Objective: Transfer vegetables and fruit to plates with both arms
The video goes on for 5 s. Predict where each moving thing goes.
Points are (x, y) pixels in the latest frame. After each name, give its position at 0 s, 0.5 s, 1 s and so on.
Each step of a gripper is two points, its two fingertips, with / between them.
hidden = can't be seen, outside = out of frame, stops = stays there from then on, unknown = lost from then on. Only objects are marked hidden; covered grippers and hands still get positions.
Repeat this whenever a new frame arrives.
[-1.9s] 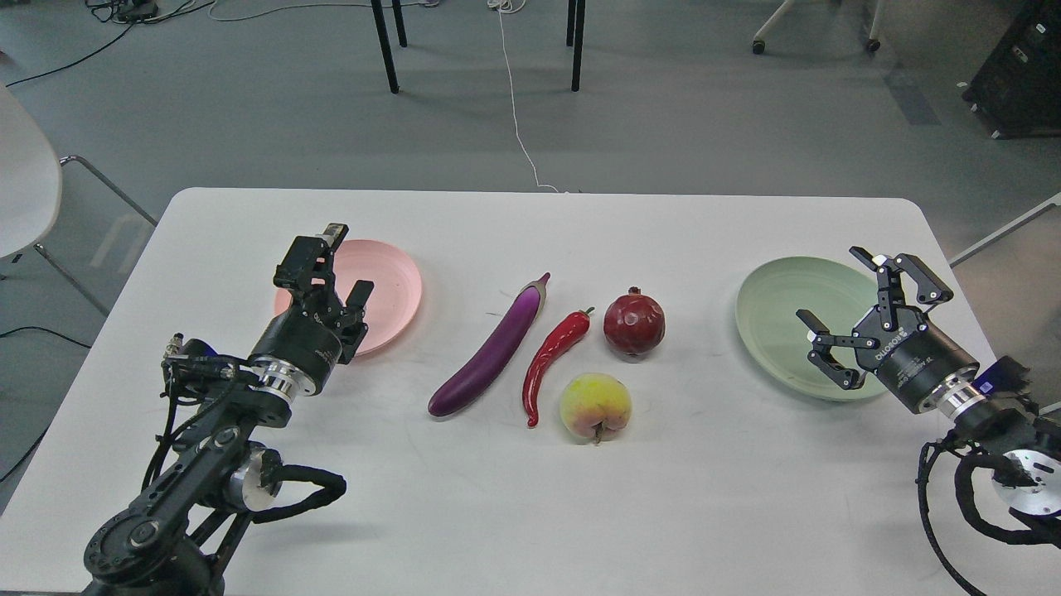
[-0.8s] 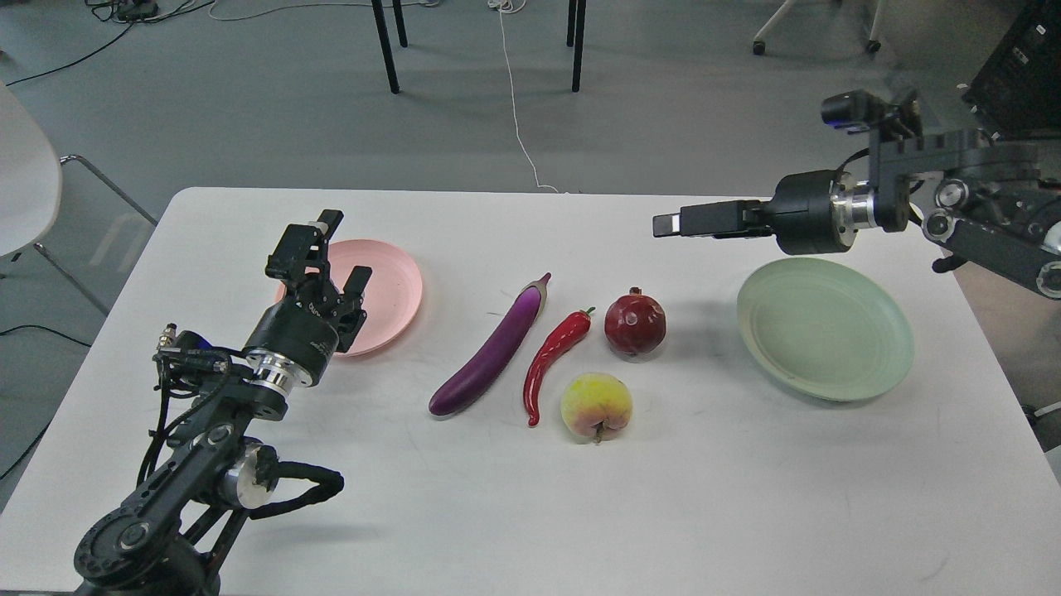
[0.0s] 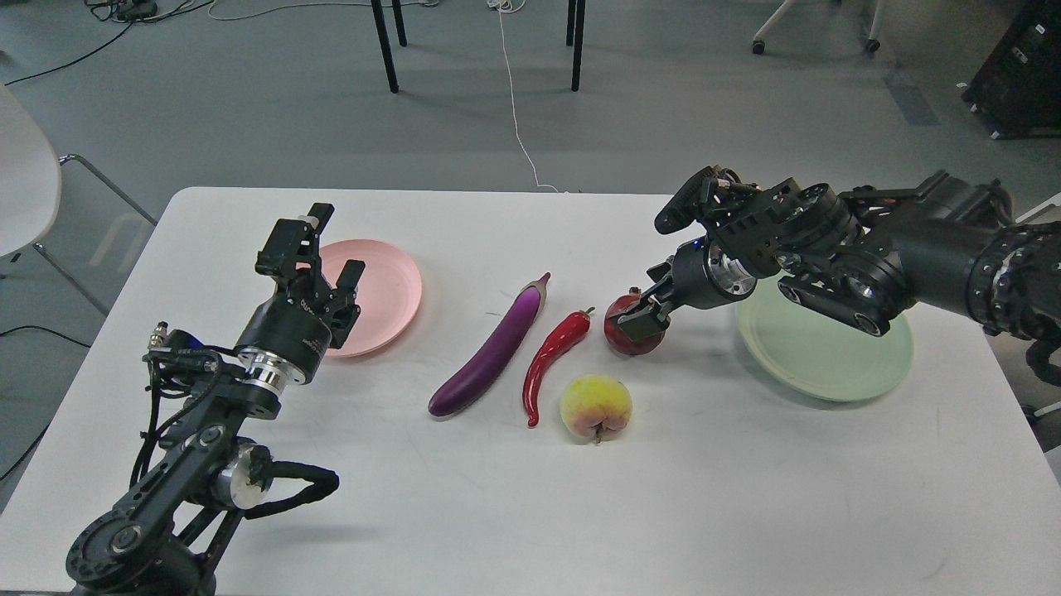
dark red pomegranate: (635, 323) (638, 316) (641, 310) (688, 286) (784, 287) (811, 295) (799, 299) (791, 298) hidden hidden hidden
robot's right gripper: (616, 324)/(651, 283) (613, 335)/(646, 296) (617, 331)/(636, 307) (686, 238)/(711, 217) (804, 272)/(831, 251) (785, 295)/(815, 270) (771, 304)/(815, 267) (686, 260)/(729, 226) (589, 360)/(622, 313) (571, 403)/(596, 347) (566, 417)/(588, 360)

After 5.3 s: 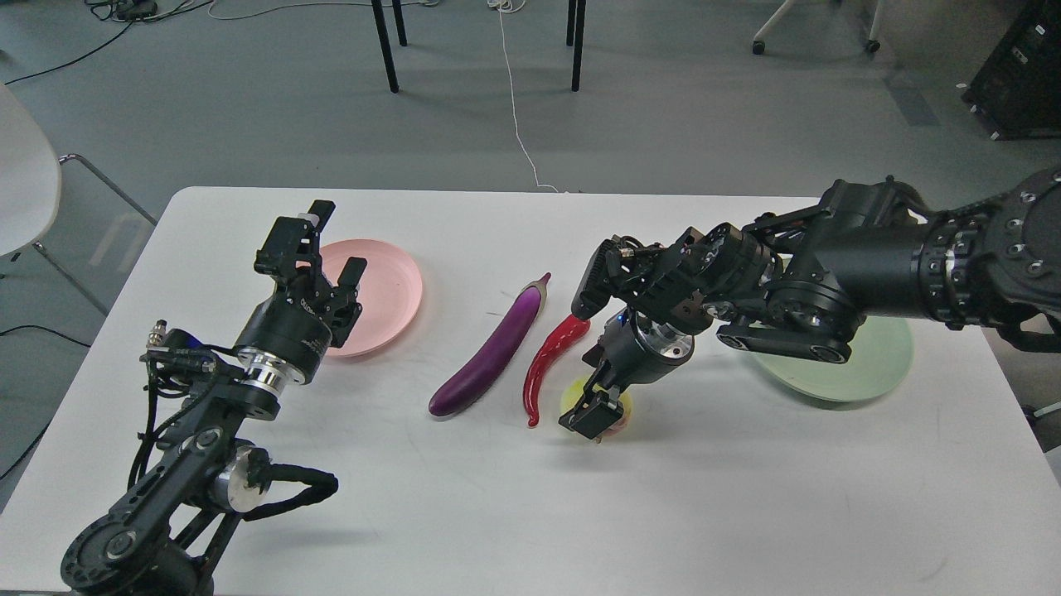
yellow-pink peach: (595, 407) (595, 397) (599, 364) (739, 274) (822, 306) (835, 337) (823, 352) stops
robot's left gripper: (333, 205)/(367, 258) (327, 203)/(362, 256) (327, 203)/(362, 256) (332, 205)/(367, 258) (334, 206)/(368, 259) (334, 205)/(368, 258) (333, 205)/(367, 258) (322, 199)/(355, 253) (351, 184)/(379, 238) (543, 306)/(499, 294) (501, 375)/(463, 330)
robot's right gripper: (567, 425)/(590, 368) (572, 433)/(586, 395) (568, 362)/(583, 329) (733, 278)/(757, 251) (809, 332)/(834, 304) (809, 350)/(843, 316) (804, 353)/(844, 313) (747, 213)/(787, 227) (794, 137)/(757, 206) (849, 176)/(806, 242) (849, 190)/(806, 255)

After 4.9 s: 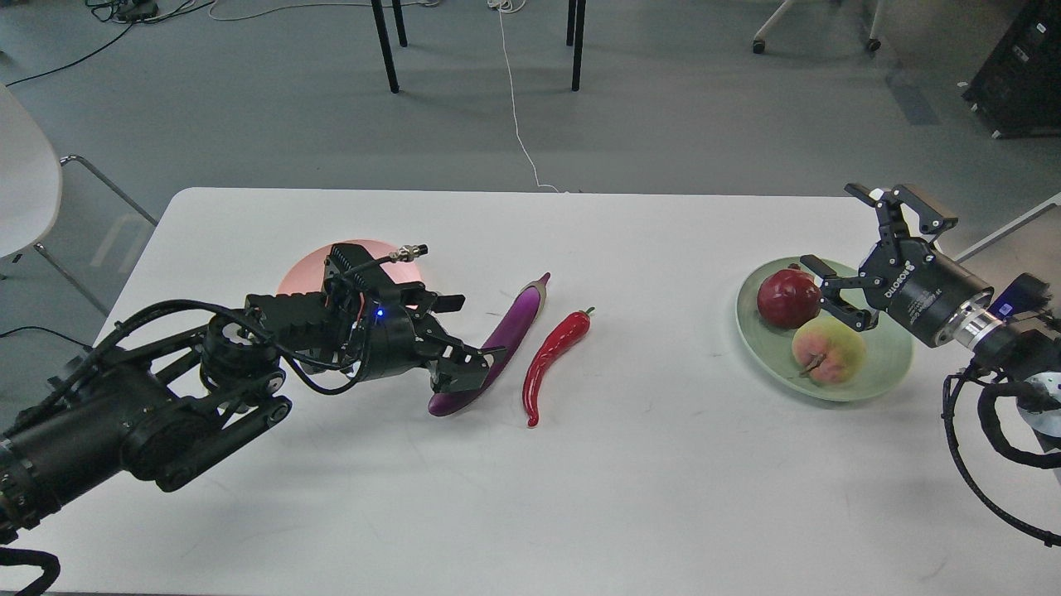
purple eggplant: (494, 351) (494, 351) (496, 344) (499, 335) (476, 288) (357, 260) (327, 279) (332, 286) (338, 293) stops
robot's left gripper: (501, 363)/(462, 319) (487, 387)/(450, 345) (495, 399)/(461, 361) (486, 382)/(476, 372) (469, 315)/(461, 308) (348, 293)/(339, 286) (322, 315)/(310, 307) (327, 325)/(289, 298) (332, 313)/(288, 281) (427, 272)/(386, 228) (577, 341)/(538, 291)

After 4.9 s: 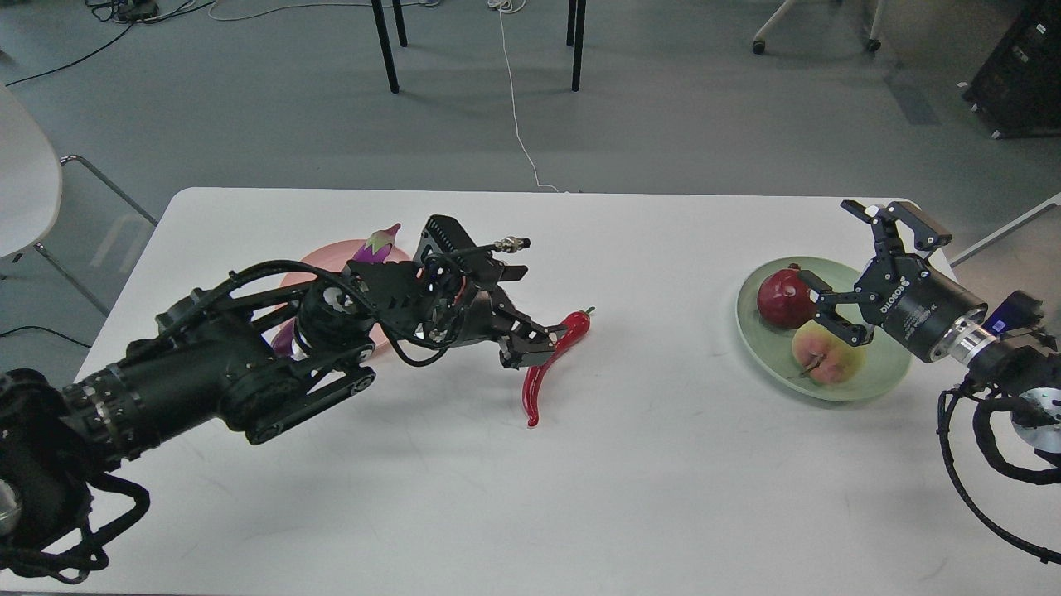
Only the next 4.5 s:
red chili pepper: (550, 356) (550, 356) (550, 356) (544, 353) (467, 283) (430, 284) (397, 292) (369, 298) stops
robot's left gripper: (560, 337)/(522, 286) (596, 364)/(555, 316) (560, 375)/(526, 338) (545, 362)/(541, 358) (463, 287)/(458, 282) (365, 300)/(359, 295) (375, 313)/(352, 293) (384, 317)/(343, 280) (458, 178)/(413, 191) (391, 161)/(410, 220)
robot's right gripper: (844, 205)/(802, 269) (844, 212)/(802, 276) (845, 214)/(803, 278) (845, 211)/(803, 275) (845, 209)/(802, 273) (835, 211)/(792, 274) (835, 210)/(792, 273) (835, 210)/(792, 273) (829, 209)/(786, 272) (799, 198)/(759, 259)

